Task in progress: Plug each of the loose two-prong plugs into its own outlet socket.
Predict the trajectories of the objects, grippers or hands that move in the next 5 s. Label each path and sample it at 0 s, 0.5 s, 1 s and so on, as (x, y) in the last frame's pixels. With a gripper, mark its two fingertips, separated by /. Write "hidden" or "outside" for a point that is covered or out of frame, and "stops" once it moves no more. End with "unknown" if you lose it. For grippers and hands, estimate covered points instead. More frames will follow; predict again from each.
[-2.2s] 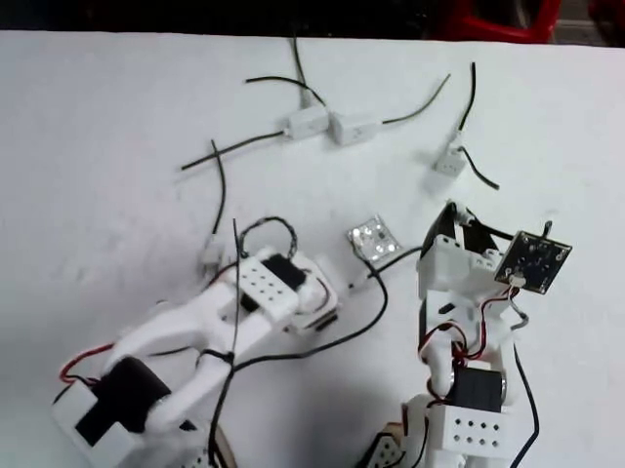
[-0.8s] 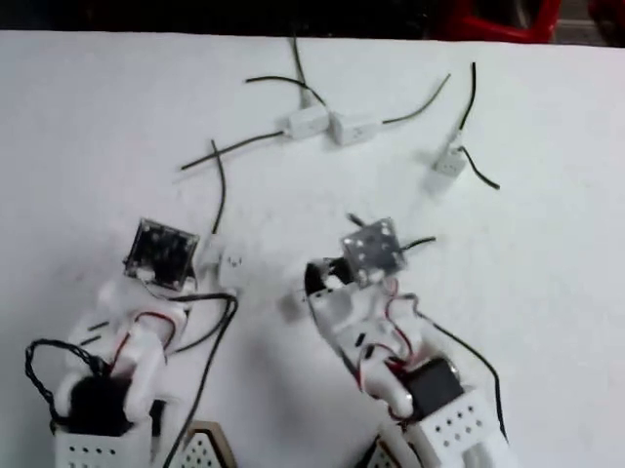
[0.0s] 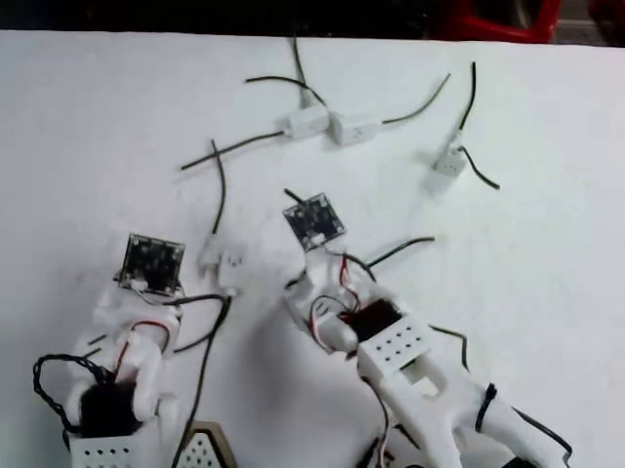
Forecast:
white two-prong plug with black cord: hidden hidden hidden hidden hidden (344, 139) hidden hidden hidden hidden (330, 164)
left gripper: (156, 283)/(177, 285) (156, 283)/(177, 285) (156, 283)/(177, 285) (157, 283)/(177, 285) (158, 283)/(178, 285) (155, 282)/(175, 283) (138, 276)/(158, 277) (121, 271)/(141, 271) (110, 270)/(130, 269) (99, 271)/(119, 268) (88, 271)/(108, 267)
right gripper: (296, 284)/(311, 277) (297, 288)/(312, 280) (300, 298)/(313, 289) (308, 261)/(322, 253) (320, 193)/(335, 187) (329, 141)/(345, 137) (326, 155)/(341, 150) (322, 169)/(338, 163) (293, 192)/(313, 184) (252, 224)/(274, 213) (211, 255)/(234, 242)

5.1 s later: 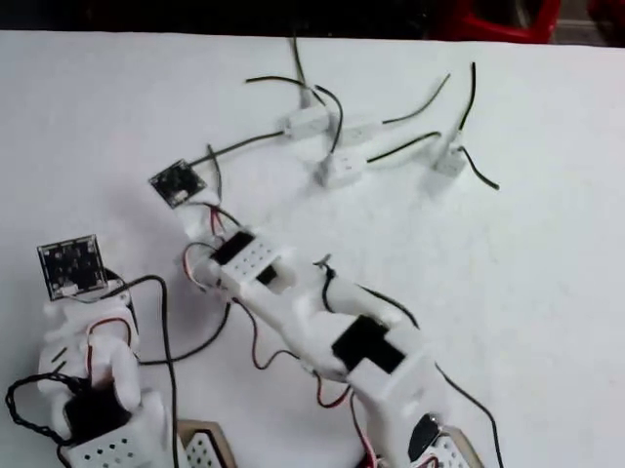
white outlet socket with black cord: (231, 273) (244, 288) stops
right gripper: (203, 261)/(227, 248) (219, 287)/(243, 272) (250, 298)/(273, 284) (284, 306)/(306, 292) (304, 310)/(326, 297) (303, 310)/(325, 297) (295, 313)/(317, 300) (295, 314)/(318, 300) stops

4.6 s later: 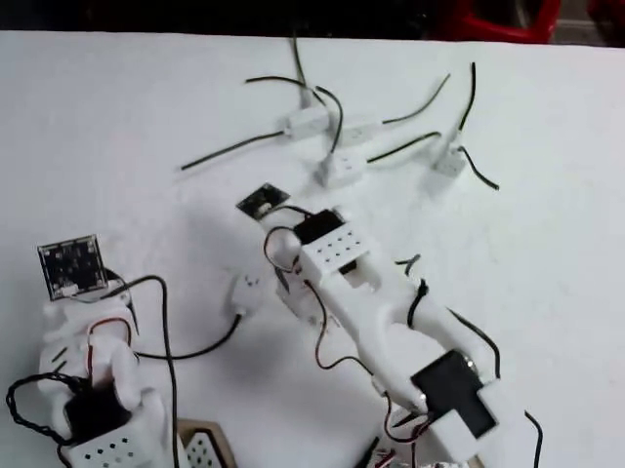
white two-prong plug with black cord: (311, 310) hidden hidden hidden hidden hidden hidden hidden (338, 318) stops
right gripper: (299, 316)/(321, 302) (296, 319)/(318, 305) (292, 322)/(314, 307) (282, 332)/(302, 316) (276, 336)/(295, 318) (280, 333)/(301, 316) (287, 329)/(308, 313) (306, 313)/(328, 300) (327, 322)/(349, 311) stops

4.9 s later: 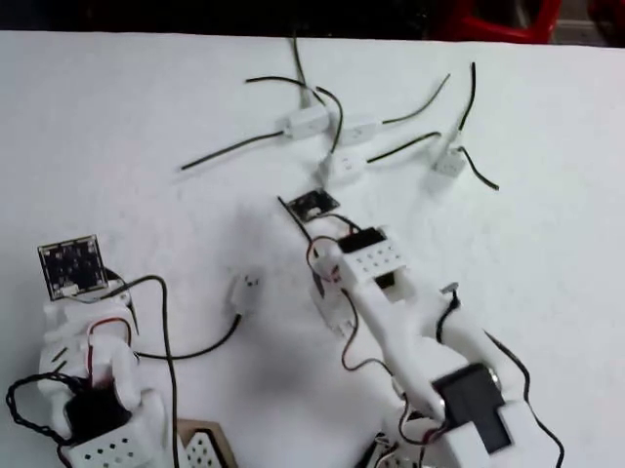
white two-prong plug with black cord: (341, 320) hidden hidden (361, 301) (373, 304) (376, 307) (379, 309) (379, 309) (366, 289) (329, 255) (298, 256)
left gripper: (86, 271)/(106, 267) (86, 271)/(106, 267) (86, 271)/(106, 267) (86, 271)/(106, 267) (86, 271)/(106, 267) (86, 271)/(106, 267) (86, 271)/(106, 267) (86, 271)/(106, 267) (99, 269)/(119, 266) (121, 257)/(155, 259) (147, 238)/(201, 246)
right gripper: (330, 325)/(353, 314) (316, 319)/(339, 307) (333, 309)/(356, 299) (351, 304)/(373, 296) (363, 306)/(385, 299) (367, 309)/(387, 303) (370, 312)/(387, 305) (371, 312)/(387, 305) (358, 294)/(374, 287) (321, 260)/(337, 253) (287, 257)/(303, 249)

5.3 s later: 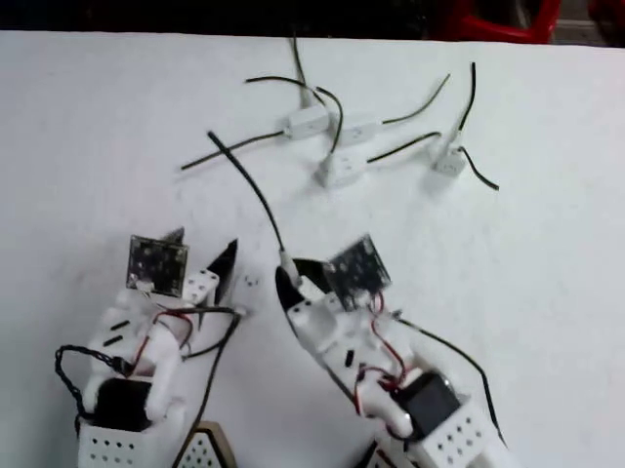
white outlet socket with black cord: (247, 292) (247, 292) (247, 292) (247, 292) (247, 292) hidden hidden (221, 270) (208, 263) (208, 263) hidden
white two-prong plug with black cord: (290, 268) (292, 273) (284, 284) (295, 288) (318, 256) (387, 212) stops
left gripper: (183, 227)/(236, 239) (232, 232)/(281, 258) (225, 217)/(275, 245) (242, 231)/(291, 266) (204, 235)/(257, 260) (227, 273)/(271, 302) (239, 281)/(275, 314) (193, 255)/(235, 277) (174, 240)/(216, 257) (189, 240)/(223, 250) (210, 240)/(237, 254)
right gripper: (278, 267)/(294, 258) (280, 272)/(296, 263) (272, 283)/(288, 273) (277, 284)/(294, 274) (306, 251)/(320, 246) (374, 205)/(390, 203) stops

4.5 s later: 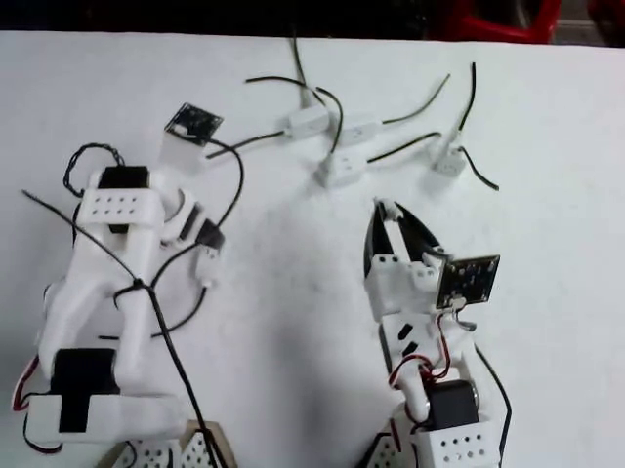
white outlet socket with black cord: (208, 263) hidden hidden hidden hidden (263, 267) (268, 268) (272, 270) stops
white two-prong plug with black cord: (390, 209) (390, 209) (390, 209) (390, 209) (390, 209) (390, 209) (390, 209) (390, 209) (363, 228) (323, 248) (289, 255)
left gripper: (189, 240)/(223, 250) (210, 240)/(237, 254) (230, 241)/(251, 259) (242, 245)/(259, 266) (247, 252)/(262, 275) (250, 253)/(263, 278) (240, 233)/(256, 256) (230, 213)/(249, 234) (193, 212)/(213, 231) (162, 254)/(187, 264) (158, 271)/(184, 279)
right gripper: (377, 202)/(394, 201) (377, 202)/(394, 201) (377, 202)/(394, 201) (377, 202)/(394, 201) (377, 202)/(394, 201) (377, 202)/(394, 201) (377, 202)/(394, 201) (377, 202)/(394, 201) (351, 222)/(367, 220) (306, 240)/(322, 235) (276, 255)/(292, 248)

